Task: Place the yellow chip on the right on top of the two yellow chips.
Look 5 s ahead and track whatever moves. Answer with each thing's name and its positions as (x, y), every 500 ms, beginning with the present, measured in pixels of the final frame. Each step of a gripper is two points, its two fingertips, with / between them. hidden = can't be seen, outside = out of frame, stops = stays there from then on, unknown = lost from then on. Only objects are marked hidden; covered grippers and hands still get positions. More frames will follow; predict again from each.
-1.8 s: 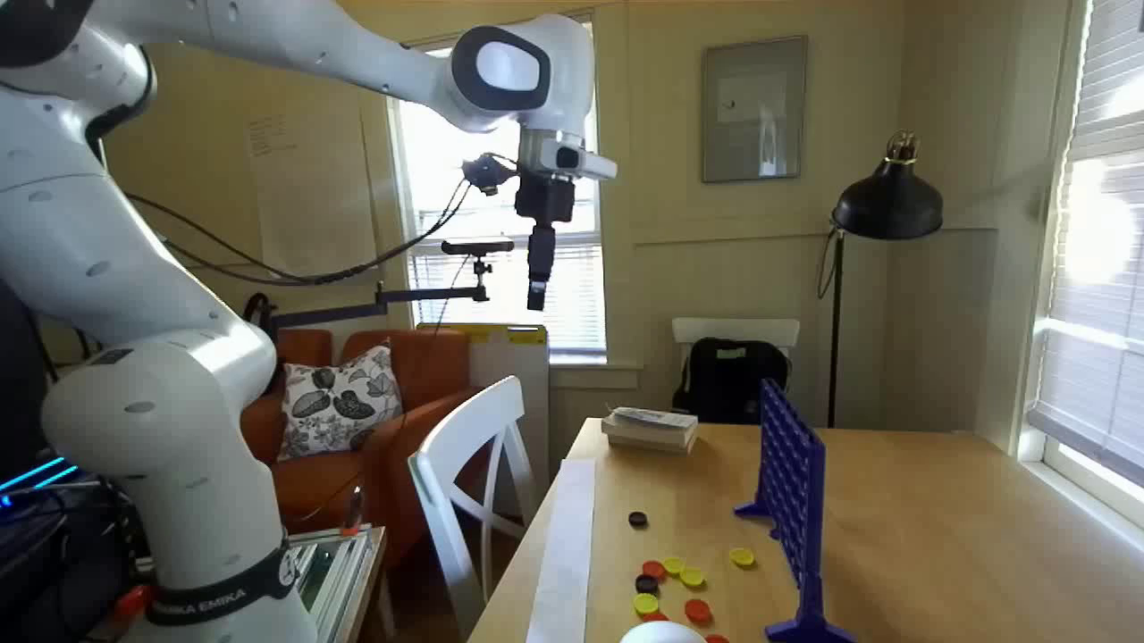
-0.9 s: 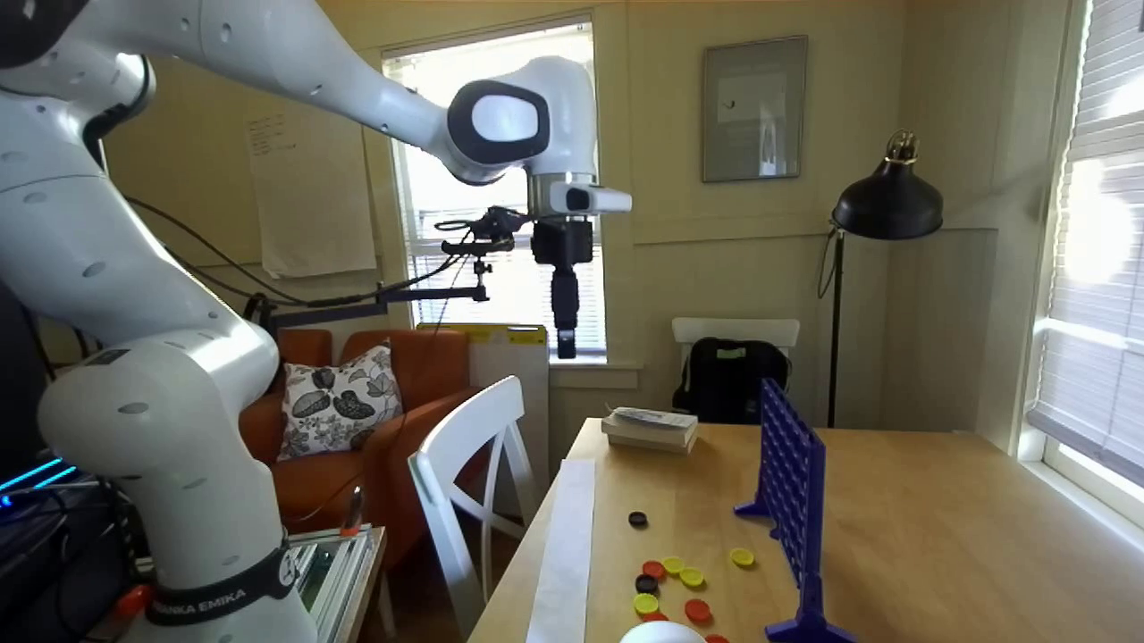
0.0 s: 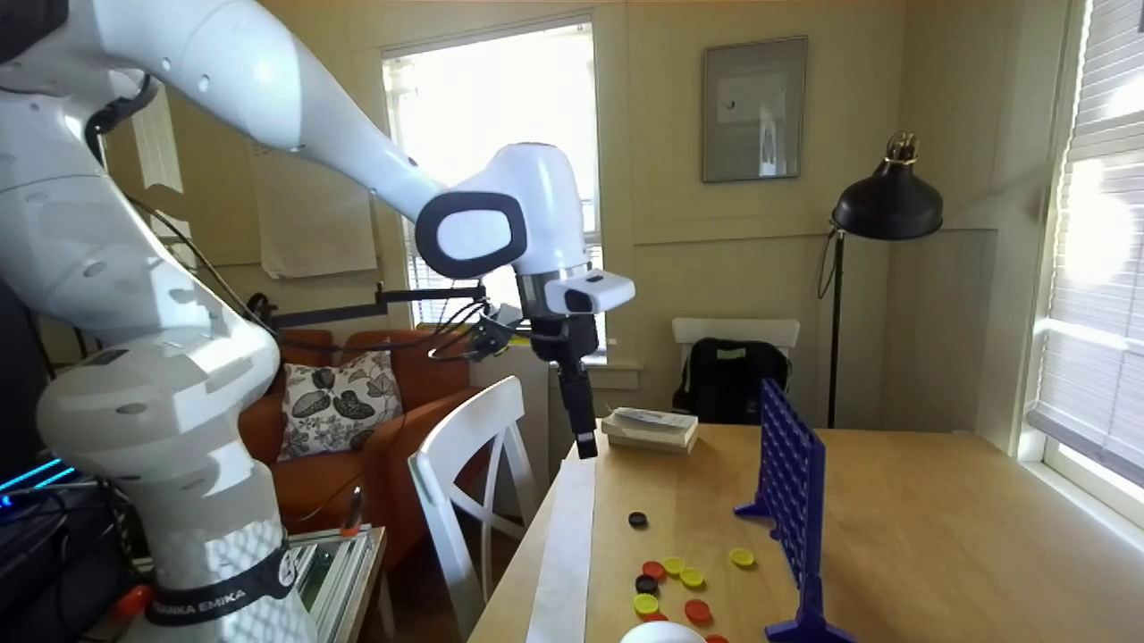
yellow chip: (645, 606) (645, 606) (645, 606) (645, 606) (645, 606) (645, 606) (646, 605) (647, 603) (651, 599) (655, 595) (660, 582)
gripper: (591, 455)/(583, 423) (588, 476)/(579, 441) (608, 496)/(612, 459) (604, 556)/(621, 512) (612, 605)/(633, 554) (624, 617)/(651, 568) (642, 626)/(670, 578) (639, 622)/(669, 577) (643, 623)/(667, 590) (655, 609)/(668, 591) (655, 600)/(667, 582)

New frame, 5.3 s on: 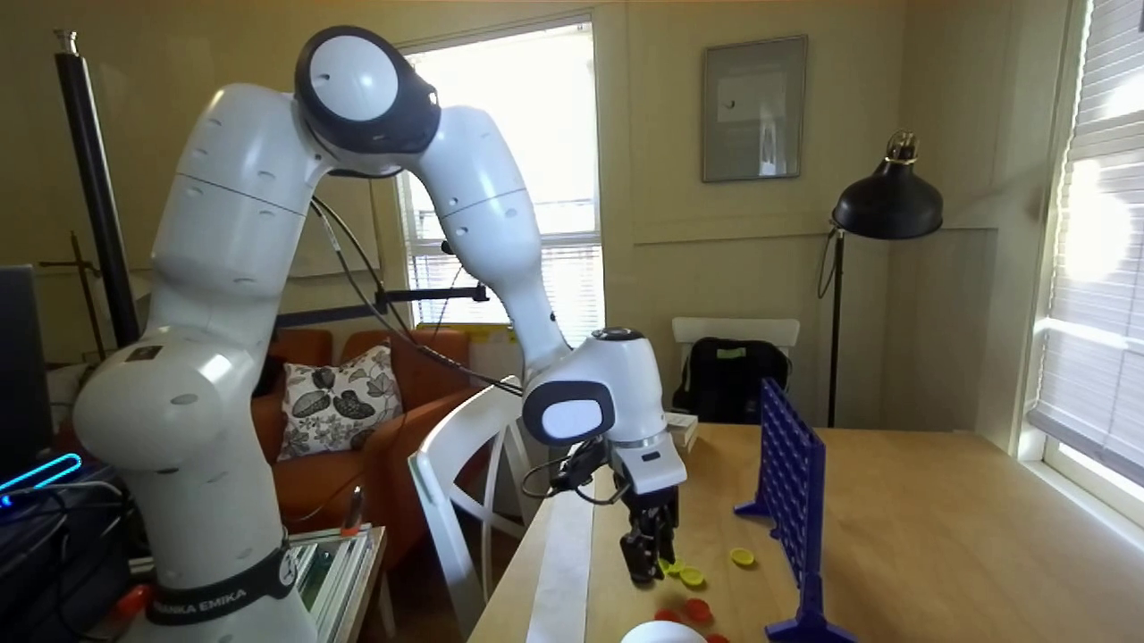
yellow chip: (663, 566) (669, 546) (670, 543) (667, 561) stops
gripper: (658, 581)/(668, 563) (670, 560)/(676, 542) (671, 558)/(676, 540) (667, 571)/(671, 553) (679, 565)/(681, 547) (678, 570)/(680, 552) (679, 568)/(681, 550) (680, 568)/(681, 551) (682, 566)/(683, 548) stops

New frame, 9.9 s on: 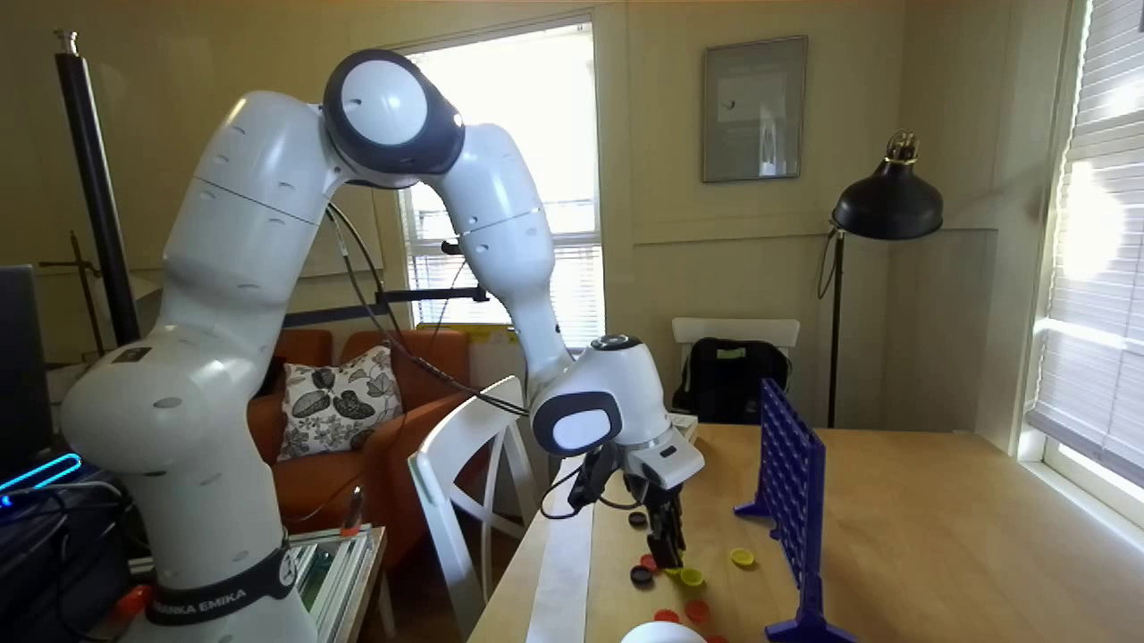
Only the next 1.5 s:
gripper: (677, 568)/(679, 549) (677, 571)/(679, 544) (675, 572)/(678, 529) (674, 558)/(676, 515)

